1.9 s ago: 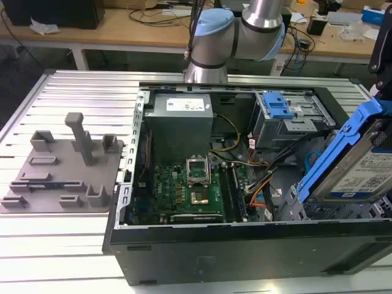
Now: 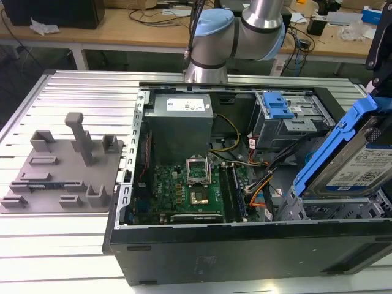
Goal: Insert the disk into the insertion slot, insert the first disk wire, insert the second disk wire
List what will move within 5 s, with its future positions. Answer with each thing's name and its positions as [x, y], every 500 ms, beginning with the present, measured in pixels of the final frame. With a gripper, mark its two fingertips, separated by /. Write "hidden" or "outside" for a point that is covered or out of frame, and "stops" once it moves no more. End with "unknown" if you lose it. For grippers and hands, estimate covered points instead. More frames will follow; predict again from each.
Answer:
hard disk in blue caddy: [366, 151] [367, 150] [369, 149] [371, 148] [372, 146] [374, 144] [375, 142] [374, 142] [373, 143] [371, 146] [368, 148]
gripper: [364, 119]/[377, 138] [364, 119]/[378, 138] [370, 120]/[384, 138] [371, 119]/[384, 138] [370, 116]/[383, 134] [370, 113]/[383, 130] [370, 110]/[384, 127] [369, 111]/[382, 127] [368, 112]/[381, 128] [367, 115]/[379, 131] [364, 119]/[376, 135]

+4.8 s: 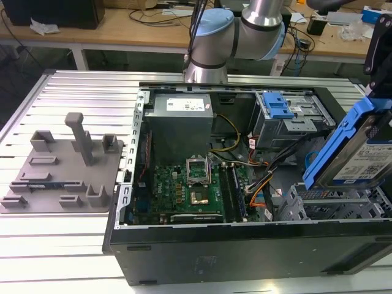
hard disk in blue caddy: [369, 148] [367, 150] [365, 152] [363, 154] [361, 155] [359, 157] [357, 159] [355, 162] [353, 166] [350, 170] [348, 173]
gripper: [365, 117]/[377, 134] [363, 120]/[375, 137] [361, 122]/[372, 138] [357, 125]/[369, 141] [356, 127]/[367, 143] [354, 128]/[365, 144] [353, 131]/[364, 146] [350, 134]/[361, 150] [348, 138]/[358, 154] [345, 142]/[355, 157] [343, 146]/[352, 161]

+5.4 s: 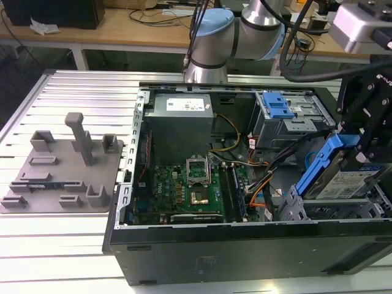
hard disk in blue caddy: [346, 176] [344, 179] [331, 195] [316, 214] stops
gripper: [340, 149]/[350, 164] [338, 152]/[347, 168] [336, 156]/[345, 172] [333, 153]/[347, 176] [333, 153]/[347, 176] [333, 153]/[347, 176] [333, 153]/[347, 176] [331, 149]/[344, 172] [322, 136]/[335, 154] [320, 132]/[334, 148] [322, 133]/[337, 146]

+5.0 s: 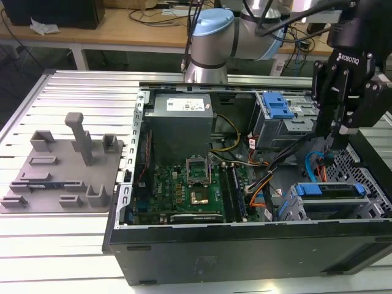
gripper: [322, 133]/[337, 146] [325, 135]/[341, 146] [334, 139]/[350, 151] [338, 141]/[353, 153] [335, 140]/[349, 151] [331, 133]/[345, 141] [334, 130]/[347, 137] [336, 132]/[348, 140] [335, 135]/[347, 143] [334, 138]/[346, 146] [333, 141]/[346, 148]

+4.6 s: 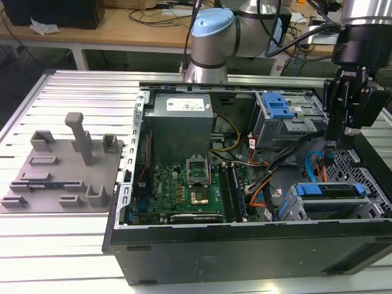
gripper: [334, 139]/[346, 147] [334, 141]/[346, 148] [334, 141]/[347, 149] [333, 143]/[346, 150] [332, 142]/[345, 148] [333, 143]/[341, 147] [332, 145]/[340, 149] [332, 146]/[340, 150] [332, 146]/[338, 149] [333, 148]/[336, 149] [334, 149]/[337, 151]

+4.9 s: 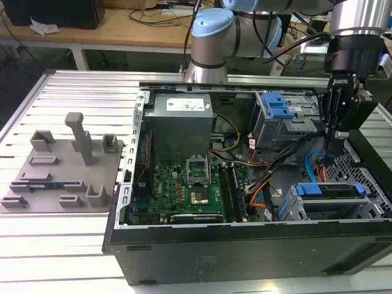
gripper: [334, 149]/[337, 150] [336, 152]/[339, 154] [337, 158]/[340, 161] [338, 161]/[341, 164] [341, 159]/[345, 162] [341, 154]/[344, 157] [342, 153]/[345, 156] [344, 157]/[347, 160] stops

